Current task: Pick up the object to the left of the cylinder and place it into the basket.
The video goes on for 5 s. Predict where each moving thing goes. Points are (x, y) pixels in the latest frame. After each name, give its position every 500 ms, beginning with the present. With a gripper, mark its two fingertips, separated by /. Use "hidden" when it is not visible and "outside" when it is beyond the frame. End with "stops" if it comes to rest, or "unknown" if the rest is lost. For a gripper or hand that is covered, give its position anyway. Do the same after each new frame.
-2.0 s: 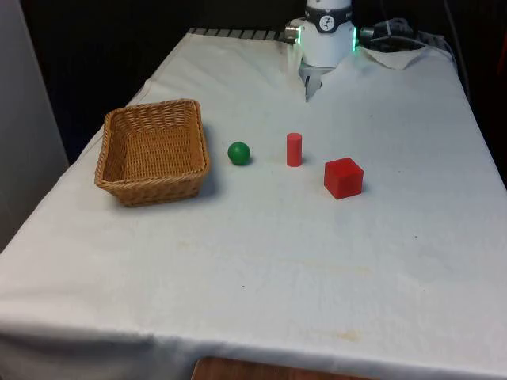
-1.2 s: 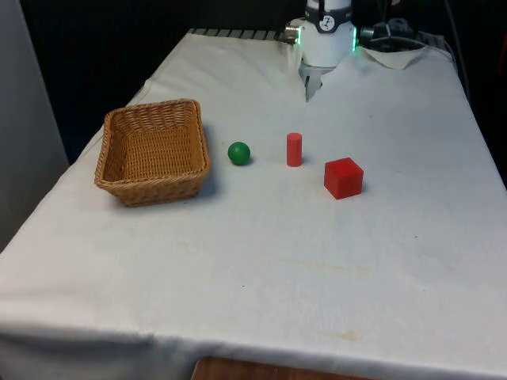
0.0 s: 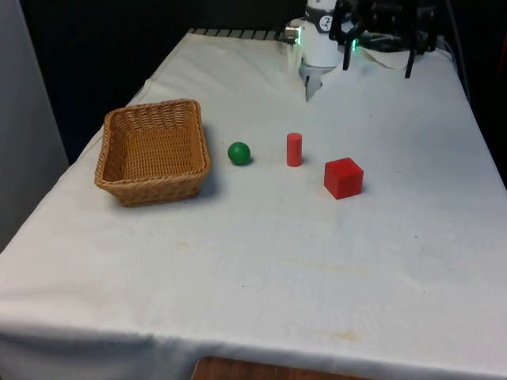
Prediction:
red cube: (343, 178) (343, 178) (343, 178) (343, 178) (343, 178) (343, 178) (343, 178) (343, 178) (342, 175) (340, 167) (339, 155)
black robot gripper: (345, 69)/(407, 77) (350, 89)/(410, 100) (352, 111)/(409, 125) (348, 128)/(400, 147) (339, 140)/(388, 162) (328, 148)/(373, 174) (321, 156)/(363, 184) (320, 165)/(357, 190) (322, 168)/(350, 188) (320, 162)/(347, 181) (318, 150)/(346, 168)

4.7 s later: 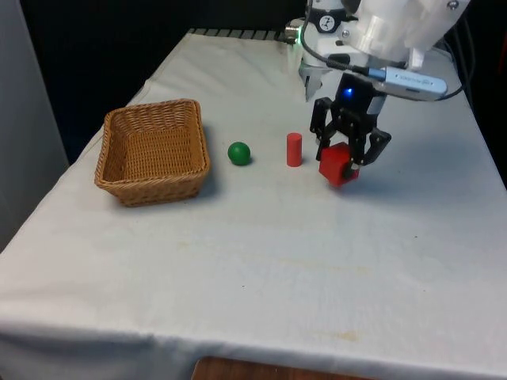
red cube: (339, 165) (339, 148) (333, 131) (321, 117) (306, 104) (289, 95) (269, 90) (248, 85) (221, 86) (197, 97) (172, 107)
black robot gripper: (318, 159)/(345, 177) (318, 143)/(346, 162) (312, 126)/(340, 144) (299, 113)/(328, 131) (284, 100)/(313, 117) (268, 90)/(297, 107) (249, 84)/(277, 102) (228, 79)/(256, 99) (201, 81)/(227, 101) (178, 91)/(203, 111) (154, 101)/(178, 121)

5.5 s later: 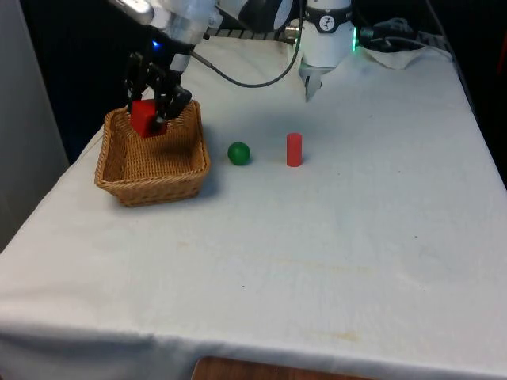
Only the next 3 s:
red cube: (148, 118) (146, 127) (143, 136) (141, 138) (140, 132) (138, 125) (140, 135)
black robot gripper: (131, 112)/(153, 131) (128, 121)/(149, 141) (126, 131)/(146, 151) (124, 134)/(143, 154) (122, 126)/(140, 149) (121, 119)/(138, 143) (116, 116)/(142, 141)

